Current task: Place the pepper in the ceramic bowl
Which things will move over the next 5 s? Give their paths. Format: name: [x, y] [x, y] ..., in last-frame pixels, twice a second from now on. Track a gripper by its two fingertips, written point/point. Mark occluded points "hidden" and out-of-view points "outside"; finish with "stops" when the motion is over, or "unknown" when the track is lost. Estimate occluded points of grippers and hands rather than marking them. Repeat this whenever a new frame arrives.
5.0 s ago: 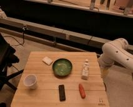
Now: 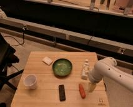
red pepper: [82, 91] [82, 91] [82, 91] [82, 91] [82, 91] [82, 91] [83, 91] [84, 91] [84, 91] [85, 90] [85, 88]
robot's right gripper: [89, 91]/[86, 75] [88, 92]/[86, 77] [88, 93]/[85, 78] [87, 94]/[85, 79] [84, 95]/[84, 81] [80, 98]/[81, 84] [79, 98]/[81, 85] [80, 94]/[80, 88] [81, 91]/[81, 90] [81, 90]/[81, 89] [81, 88]/[81, 87]

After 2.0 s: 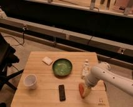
red pepper: [82, 91] [82, 91] [83, 91] [84, 91] [84, 91] [85, 90] [85, 88] [85, 85] [86, 81] [85, 77] [84, 73]
robot's right gripper: [84, 95]/[84, 81] [80, 98]/[81, 84] [79, 98]/[81, 85] [80, 94]/[80, 88] [81, 91]/[81, 90] [81, 90]/[81, 89] [81, 88]/[81, 87] [82, 85]/[82, 84] [82, 81]/[82, 80] [81, 77]/[81, 76] [80, 73]/[80, 73]

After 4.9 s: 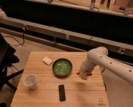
red pepper: [84, 74] [83, 71] [80, 68] [78, 67] [77, 66] [75, 65] [74, 65] [71, 63] [69, 63] [68, 63] [67, 63]
robot's right gripper: [80, 74]/[80, 73] [79, 71]/[78, 71] [76, 69]/[76, 68] [74, 68]/[74, 67] [73, 68]/[73, 65] [71, 68]/[71, 64] [70, 69]/[70, 64] [67, 66]/[67, 64] [66, 65]/[66, 64] [64, 66]/[64, 64] [63, 68]/[63, 63]

